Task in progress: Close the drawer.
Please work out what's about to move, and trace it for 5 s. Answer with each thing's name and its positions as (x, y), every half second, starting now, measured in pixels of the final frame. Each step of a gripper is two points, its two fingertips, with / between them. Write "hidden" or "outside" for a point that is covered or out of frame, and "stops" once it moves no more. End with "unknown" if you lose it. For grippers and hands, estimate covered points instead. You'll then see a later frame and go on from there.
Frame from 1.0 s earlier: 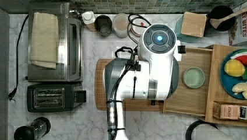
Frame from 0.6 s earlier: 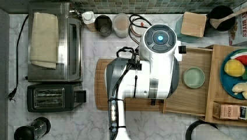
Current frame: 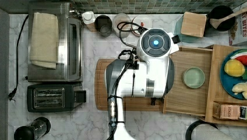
wooden drawer with black handle: (186, 80) (186, 80) (186, 80) (186, 80) (186, 80) (186, 80) (191, 80) (202, 81) (218, 83) (227, 84) (227, 84)
small green bowl: (194, 77) (194, 77) (194, 77) (194, 77) (194, 77) (194, 77) (198, 78) (209, 79) hidden hidden hidden
gripper: (148, 59)/(144, 57) (149, 65)/(145, 64) (146, 74)/(143, 73) (146, 77)/(143, 76) (145, 72)/(142, 72) (148, 74)/(145, 74) (157, 76)/(154, 76) (168, 76)/(165, 76) (189, 78)/(186, 78) (195, 78)/(192, 78) (195, 78)/(192, 78)

